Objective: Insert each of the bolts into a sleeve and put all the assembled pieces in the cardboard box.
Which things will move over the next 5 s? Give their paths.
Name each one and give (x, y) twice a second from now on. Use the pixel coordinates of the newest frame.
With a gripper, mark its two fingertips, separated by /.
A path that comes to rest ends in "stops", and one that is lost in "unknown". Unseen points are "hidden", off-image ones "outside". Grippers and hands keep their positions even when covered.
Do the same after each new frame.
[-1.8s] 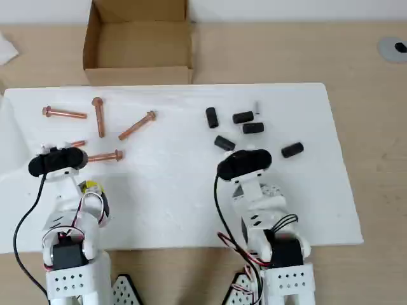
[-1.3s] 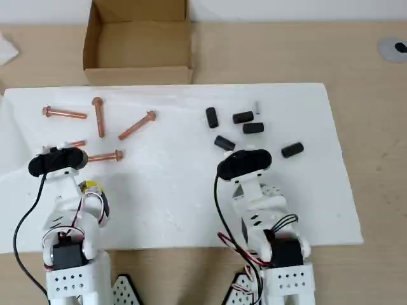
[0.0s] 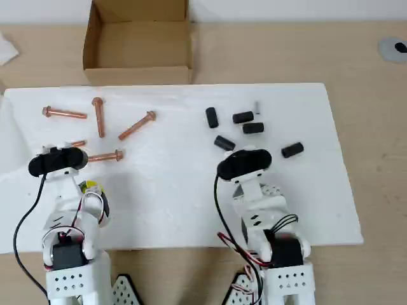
copper bolt: (64, 113) (64, 113) (64, 113) (64, 113) (64, 113) (64, 113) (64, 113) (64, 114) (64, 116) (64, 118) (67, 96)
left gripper: (74, 177)/(81, 175) (74, 177)/(82, 175) (74, 177)/(82, 175) (57, 152)/(68, 149) (44, 131)/(57, 126) (46, 127)/(58, 119) (49, 122)/(58, 112) (51, 120)/(59, 111) (53, 120)/(60, 113) (55, 120)/(61, 115) (58, 92)/(64, 87)
right gripper: (242, 176)/(249, 175) (242, 176)/(249, 175) (242, 176)/(249, 175) (247, 178)/(255, 175) (249, 176)/(259, 171) (243, 158)/(255, 150) (237, 139)/(250, 129) (231, 132)/(245, 121) (226, 132)/(241, 121) (222, 132)/(237, 121) (216, 123)/(230, 113)

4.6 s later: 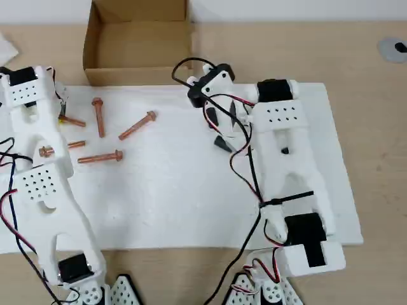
copper bolt: (64, 119) (68, 90) (71, 75) (79, 87) (84, 117) (88, 137) (91, 145) (93, 150) (93, 151) (93, 150) (91, 145)
black sleeve: (212, 118) (212, 118) (212, 118) (212, 119) (212, 119) (212, 120) (210, 122) (208, 125) (207, 126) (207, 125) hidden
left gripper: (55, 119)/(61, 115) (59, 85)/(65, 81) (64, 70)/(71, 66) (72, 79)/(79, 75) (75, 105)/(82, 102) (79, 126)/(86, 122) (82, 135)/(90, 131) (84, 140)/(92, 136) (85, 141)/(92, 137) (84, 140)/(92, 136) (82, 135)/(90, 130)
right gripper: (221, 132)/(236, 121) (214, 121)/(229, 111) (209, 124)/(224, 115) (204, 123)/(220, 115) (203, 122)/(219, 115) (204, 125)/(218, 117) (205, 128)/(216, 119) (206, 131)/(212, 120) (206, 131)/(210, 120) (205, 124)/(210, 113) (199, 89)/(209, 84)

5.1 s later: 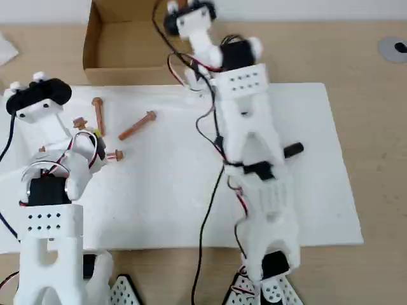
copper bolt: (90, 144) (108, 140) (126, 123) (144, 107) (152, 110) (160, 114) (165, 119) (163, 127) (162, 135) (164, 132) (167, 129)
black sleeve: hidden (241, 114) (215, 129) (188, 145) (184, 149) (179, 154) (177, 156) (179, 154) stops
left gripper: (81, 133)/(89, 129) (99, 131)/(107, 128) (117, 113)/(125, 110) (134, 96)/(143, 93) (143, 100)/(152, 97) (152, 104)/(162, 102) (156, 110)/(167, 107) (154, 117)/(165, 114) (153, 124)/(163, 121) (156, 122)/(167, 120) (159, 119)/(169, 117)
right gripper: (198, 83)/(209, 78) (235, 118)/(248, 111) (208, 134)/(222, 126) (182, 149)/(195, 140) (177, 154)/(190, 144) (173, 159)/(185, 148) (171, 162)/(183, 150) (172, 161)/(185, 149) stops

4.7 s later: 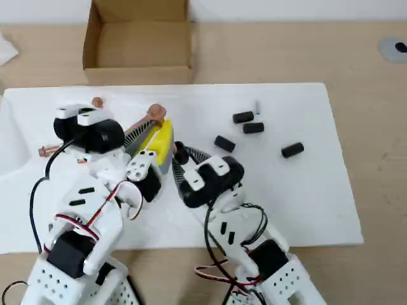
copper bolt: (165, 131) (168, 128) (176, 134) (178, 148) (179, 150) (181, 154) (190, 146) hidden hidden hidden hidden
black sleeve: (181, 152) (181, 152) (182, 154) (182, 155) (182, 155) (182, 156) (190, 147) hidden hidden hidden hidden
left gripper: (157, 121)/(168, 119) (160, 118)/(170, 116) (167, 125)/(178, 123) (168, 136)/(181, 136) (164, 133)/(183, 134) (155, 132)/(177, 134) (97, 119)/(106, 115) (64, 132)/(71, 129) (71, 145)/(78, 142) (59, 144)/(69, 141) (48, 142)/(60, 139)
right gripper: (174, 159)/(188, 148) (174, 159)/(188, 148) (175, 159)/(188, 149) (175, 160)/(188, 149) (175, 160)/(189, 149) (175, 161)/(189, 149) (182, 151)/(196, 140) (183, 85)/(196, 78) (165, 39)/(177, 33) (165, 42)/(177, 36) (164, 45)/(177, 39)

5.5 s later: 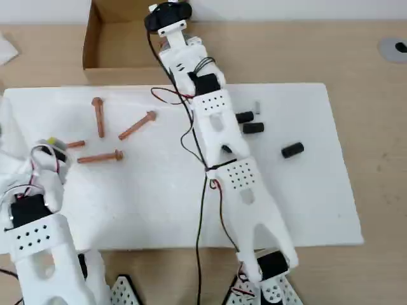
copper bolt: (62, 148) (62, 148) (62, 148) (62, 148) (63, 150) (64, 154) (53, 131) (75, 124) (85, 142) (86, 152) (86, 153)
copper bolt: (100, 157) (100, 157) (100, 157) (100, 157) (100, 157) (100, 157) (101, 167) stops
left gripper: (37, 141)/(51, 138) (25, 150)/(37, 140) (33, 156)/(42, 142) (43, 161)/(49, 143) (52, 161)/(55, 147) (55, 159)/(56, 150) (42, 127)/(47, 122) (67, 114)/(74, 110) (77, 130)/(86, 126) (77, 140)/(86, 135) (76, 141)/(86, 136)
right gripper: (164, 48)/(176, 42) (169, 58)/(181, 51) (169, 59)/(181, 53) (169, 60)/(181, 53) (168, 61)/(184, 53) (168, 62)/(186, 53) (178, 55)/(197, 47) (192, 73)/(210, 66) (204, 119)/(221, 110) (213, 143)/(228, 131) (215, 147)/(228, 135)

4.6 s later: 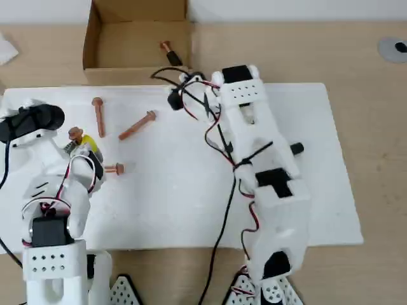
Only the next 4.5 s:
copper bolt: (86, 153) (86, 153) (86, 153) (83, 149) (78, 141) (73, 134) (68, 124) (88, 111) (123, 103) (143, 100)
black sleeve: (225, 144) hidden hidden hidden hidden hidden (186, 90) hidden (173, 129) (169, 138)
left gripper: (76, 141)/(86, 136) (76, 141)/(86, 136) (76, 141)/(86, 136) (73, 137)/(83, 131) (68, 129)/(79, 123) (63, 122)/(74, 115) (58, 112)/(69, 106) (76, 100)/(89, 93) (110, 91)/(122, 85) (130, 89)/(142, 83)
right gripper: (214, 147)/(230, 134) (215, 147)/(228, 136) (216, 148)/(226, 137) (212, 138)/(221, 129) (203, 122)/(214, 113) (194, 106)/(206, 98) (182, 98)/(196, 90) (179, 122)/(192, 114) (169, 133)/(184, 123) (161, 143)/(177, 133)

